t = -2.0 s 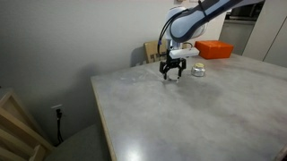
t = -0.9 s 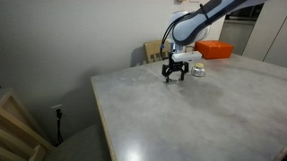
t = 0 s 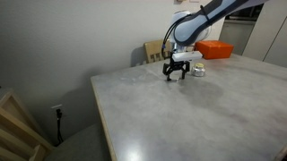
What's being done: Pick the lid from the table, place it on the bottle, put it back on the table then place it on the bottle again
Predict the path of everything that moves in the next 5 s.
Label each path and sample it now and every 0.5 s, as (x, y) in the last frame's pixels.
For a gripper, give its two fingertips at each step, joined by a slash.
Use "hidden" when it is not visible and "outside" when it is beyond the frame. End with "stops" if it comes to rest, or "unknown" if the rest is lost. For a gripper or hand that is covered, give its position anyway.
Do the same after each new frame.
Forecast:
clear round lid: (175, 78) (174, 78) (177, 72) (183, 69) (191, 67) (198, 66) (200, 66) (200, 66) (200, 68) (202, 67) (202, 65)
gripper: (182, 79)/(169, 81) (179, 79)/(169, 80) (182, 74)/(172, 76) (189, 65)/(179, 67) (201, 66)/(191, 68) (206, 67)/(195, 68) (205, 67)/(195, 68) (206, 65)/(195, 66) (205, 72)/(194, 71) (209, 70)/(198, 69) (207, 67)/(196, 66)

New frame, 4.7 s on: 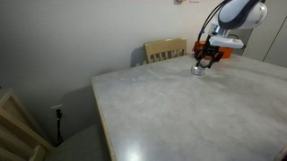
clear round lid: (203, 65) (202, 66) (205, 61) (207, 56) (205, 58) (203, 61) (202, 62) (201, 60) (199, 61) stops
gripper: (208, 67)/(198, 66) (207, 67)/(196, 66) (209, 64)/(198, 62) (216, 56)/(205, 54) (206, 63)/(195, 62) (206, 65)/(196, 64) (209, 63)/(198, 62) (207, 60)/(196, 59) (204, 62)/(194, 61) (203, 63)/(193, 62) (206, 64)/(195, 63)

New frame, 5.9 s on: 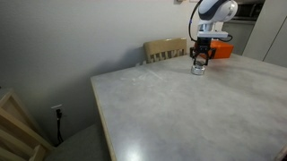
gripper: (206, 66)/(195, 65) (206, 65)/(196, 64) (207, 64)/(196, 63) (204, 62)/(194, 60) (204, 62)/(195, 59) (205, 62)/(195, 59) (207, 63)/(197, 60) stops

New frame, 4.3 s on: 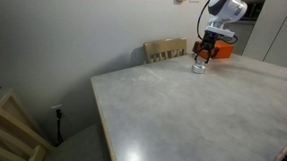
gripper: (206, 64)/(196, 61) (207, 64)/(197, 61) (208, 64)/(198, 61) (207, 62)/(197, 60) (206, 64)/(196, 62) (206, 64)/(196, 62) (207, 63)/(196, 61) (206, 65)/(196, 63) (205, 65)/(195, 63) (202, 65)/(192, 64) (196, 68)/(186, 67)

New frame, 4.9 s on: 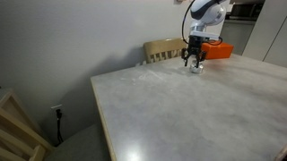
gripper: (197, 68)/(187, 67) (194, 60)/(188, 59) (197, 51)/(197, 51) (197, 53)/(197, 53) (193, 57)/(192, 57) (191, 60)/(190, 60) (190, 61)/(190, 61) (190, 61)/(190, 61) (192, 61)/(192, 61) (192, 63)/(192, 63) (193, 64)/(193, 64)

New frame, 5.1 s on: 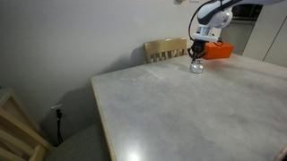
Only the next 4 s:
gripper: (193, 64)/(193, 64) (196, 64)/(196, 64) (200, 61)/(199, 61) (200, 59)/(199, 59) (201, 46)/(201, 46) (202, 42)/(197, 42) (203, 43)/(196, 42) (206, 38)/(192, 37) (205, 37)/(191, 35)

